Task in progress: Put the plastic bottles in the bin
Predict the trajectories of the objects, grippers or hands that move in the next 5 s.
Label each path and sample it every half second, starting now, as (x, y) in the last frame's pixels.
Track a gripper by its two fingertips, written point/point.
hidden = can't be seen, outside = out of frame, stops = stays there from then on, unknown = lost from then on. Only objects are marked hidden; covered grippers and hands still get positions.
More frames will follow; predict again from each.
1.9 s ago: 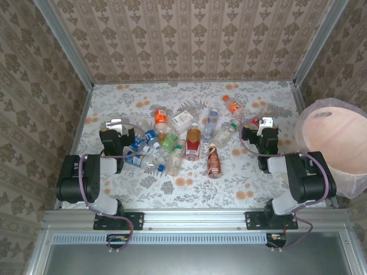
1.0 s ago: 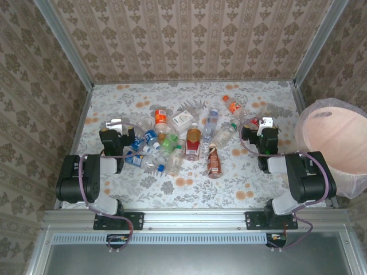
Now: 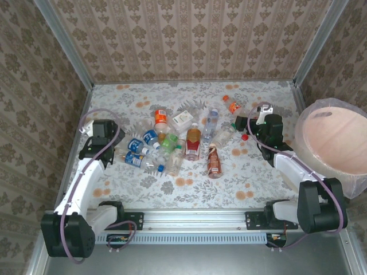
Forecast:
clear water bottle with blue cap: (139, 161) (140, 162) (140, 164) (140, 162) (151, 150) (181, 133) (191, 128) (193, 126) (210, 116) (259, 83) (330, 80)
robot's left gripper: (98, 145)/(114, 130) (112, 163)/(124, 148) (118, 169)/(126, 155) (115, 163)/(122, 151) (130, 133)/(140, 127) (173, 107)/(183, 106) (185, 102)/(194, 103) (185, 101)/(194, 101) (173, 94)/(190, 93) (149, 105)/(167, 100) (146, 104)/(164, 98)
robot's right gripper: (240, 117)/(259, 118) (234, 119)/(251, 118) (232, 120)/(249, 119) (232, 118)/(248, 117) (229, 116)/(243, 117) (201, 122)/(212, 118) (184, 130)/(195, 124) (184, 128)/(191, 125) (203, 120)/(211, 119) (249, 87)/(260, 85) (318, 84)/(331, 89)

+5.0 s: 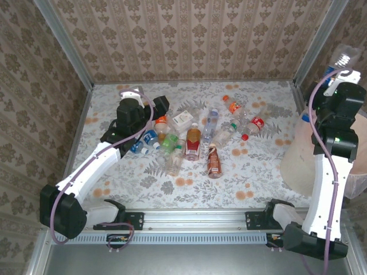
clear water bottle with blue cap: (330, 80) (334, 108) (312, 109) hidden hidden hidden hidden hidden hidden hidden hidden
brown drink bottle: (214, 162) (214, 162) (214, 162) (214, 162) (214, 162) (214, 162) (214, 162) (214, 160) (213, 147) (214, 117) (265, 91)
cream bin with plastic liner: (328, 148) (328, 148) (321, 141) (316, 137) stops
robot's left gripper: (146, 104)/(164, 98) (148, 107)/(165, 100) (146, 108)/(163, 99) (145, 108)/(162, 99) (133, 115)/(150, 104) (121, 129)/(135, 114) (117, 132)/(130, 116) (116, 136)/(129, 119) (110, 139)/(123, 122) (105, 140)/(118, 123) (105, 140)/(119, 124)
robot's right gripper: (317, 84)/(331, 88) (323, 113)/(337, 119) (298, 111)/(313, 116) (292, 106)/(313, 112) (269, 98)/(292, 100) (222, 117)/(243, 113) (207, 151)/(227, 150) (211, 166)/(225, 166) (212, 164)/(223, 161) (212, 129)/(224, 126) (250, 91)/(264, 90)

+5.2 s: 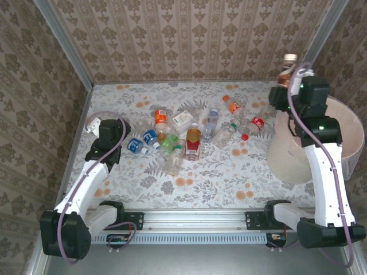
brown drink bottle: (285, 80) (328, 103) hidden hidden hidden (303, 143) hidden (303, 143) stops
blue-label bottle with white cap: (133, 144) (133, 144) (133, 144) (133, 144) (133, 144) (133, 144) (133, 144) (133, 144) (132, 144) (136, 139) (157, 125)
robot's left gripper: (106, 139)/(120, 123) (108, 130)/(123, 116) (109, 131)/(124, 116) (107, 135)/(119, 119) (111, 143)/(121, 127) (113, 149)/(124, 132) (115, 148)/(125, 131) (118, 146)/(126, 130) (121, 145)/(127, 134) (119, 137)/(126, 128) (148, 109)/(157, 106)
robot's right gripper: (275, 90)/(289, 92) (322, 120)/(338, 126) (334, 137)/(352, 143) (336, 137)/(358, 145) (334, 130)/(359, 141) (293, 102)/(319, 114) (233, 111)/(250, 111) (215, 125)/(232, 120) (218, 126)/(235, 120) (215, 126)/(232, 121) (210, 123)/(227, 118)

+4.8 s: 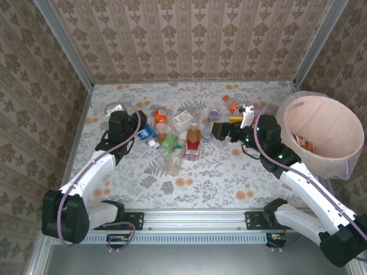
blue-label bottle with white cap: (143, 130) (177, 119) (187, 118) (197, 118) (219, 111) (259, 97) (297, 107) (313, 122) (314, 137) hidden hidden
robot's left gripper: (132, 120)/(141, 114) (172, 102)/(180, 101) (196, 100)/(202, 102) (199, 100)/(204, 101) (195, 95)/(206, 97) (172, 92)/(187, 94) (163, 95)/(181, 95) (156, 99)/(173, 96) (154, 105)/(171, 99) (143, 112)/(157, 101) (140, 118)/(155, 106)
robot's right gripper: (212, 123)/(229, 119) (201, 130)/(215, 124) (189, 125)/(203, 119) (192, 121)/(201, 118) (201, 122)/(211, 118) (246, 100)/(260, 99) (290, 104)/(306, 108) (311, 121)/(328, 128) (316, 138)/(333, 144) (313, 138)/(340, 148) (312, 128)/(339, 139)

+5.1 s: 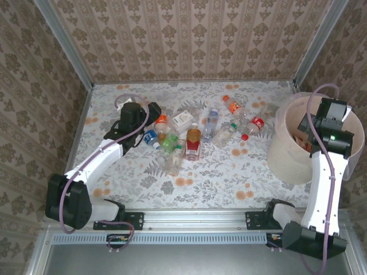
blue-label bottle with white cap: (149, 135) (149, 135) (149, 135) (149, 135) (149, 135) (148, 135) (151, 126) (164, 129) (168, 130) (170, 131) (174, 131)
robot's left gripper: (140, 119)/(155, 107) (133, 129)/(150, 117) (130, 134)/(146, 122) (133, 132)/(148, 120) (136, 132)/(148, 123) (139, 130)/(148, 123) (143, 114)/(153, 108) (161, 112)/(170, 110) (166, 113)/(175, 111) (171, 114)/(179, 113) (172, 113)/(180, 113)
robot's right gripper: (312, 124)/(339, 136) (274, 110)/(297, 117) (226, 119)/(245, 114) (205, 123)/(225, 117) (209, 125)/(229, 118) (206, 128)/(226, 122) (196, 127)/(214, 123) (181, 135)/(196, 130) (166, 137)/(177, 133) (159, 132)/(170, 128) (162, 131)/(169, 129)

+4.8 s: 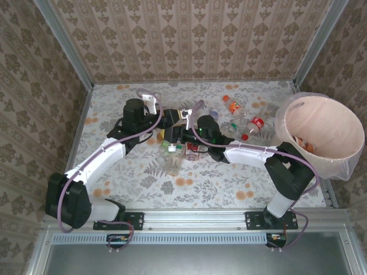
blue-label bottle with white cap: (171, 131) (179, 132) (198, 125) (246, 107) (304, 108) (315, 123) hidden hidden hidden hidden hidden
robot's left gripper: (172, 114)/(180, 113) (169, 114)/(180, 113) (151, 112)/(169, 109) (135, 116)/(155, 111) (132, 117)/(152, 111) (134, 124)/(148, 111) (140, 130)/(154, 117) (142, 135)/(157, 124) (148, 124)/(164, 117) (149, 120)/(166, 116) (153, 118)/(167, 115)
robot's right gripper: (161, 131)/(169, 129) (164, 131)/(171, 129) (184, 128)/(194, 126) (235, 103)/(249, 101) (294, 104)/(311, 106) (308, 121)/(324, 125) (316, 126)/(343, 133) (299, 116)/(327, 124) (268, 104)/(294, 109) (207, 118)/(229, 113) (201, 117)/(223, 113)

